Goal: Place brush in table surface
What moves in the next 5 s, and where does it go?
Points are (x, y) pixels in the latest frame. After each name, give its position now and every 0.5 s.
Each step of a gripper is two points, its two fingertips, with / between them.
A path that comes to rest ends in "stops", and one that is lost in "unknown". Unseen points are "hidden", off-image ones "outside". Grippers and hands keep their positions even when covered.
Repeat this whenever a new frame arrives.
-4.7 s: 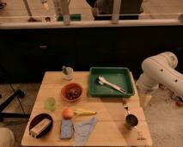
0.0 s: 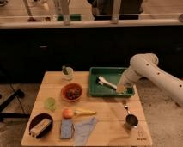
robot's right gripper: (116, 94)/(117, 85) (113, 95)/(113, 94) (110, 99)/(110, 98) (108, 102)/(109, 95) (107, 97)/(111, 81) (106, 93)/(112, 78) (104, 90)/(110, 76) (104, 88)/(111, 76) (107, 89)/(114, 77) (109, 91)/(115, 79) (109, 90)/(114, 82)

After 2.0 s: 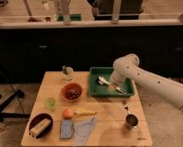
robot's right gripper: (107, 97)/(111, 81) (106, 93)/(112, 78) (104, 90)/(110, 76) (104, 88)/(111, 76) (107, 89)/(114, 77) (109, 91)/(115, 79) (109, 90)/(114, 82) (111, 88)/(113, 85) (112, 86)/(112, 86) (112, 86)/(112, 85) (112, 84)/(113, 83)

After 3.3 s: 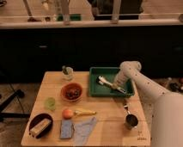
white dish brush with black bristles: (111, 85) (111, 85) (111, 86) (111, 87) (111, 87) (112, 88) (112, 89) (112, 89) (112, 90) stops
robot's right gripper: (111, 89)/(114, 84) (112, 86)/(113, 86) (112, 86)/(112, 85) (112, 84)/(113, 84) (112, 82)/(113, 82) (113, 83)/(113, 82) (113, 84)/(114, 83) (113, 86)/(114, 85) (113, 88)/(113, 87) (113, 90)/(113, 89) (113, 94)/(113, 93)

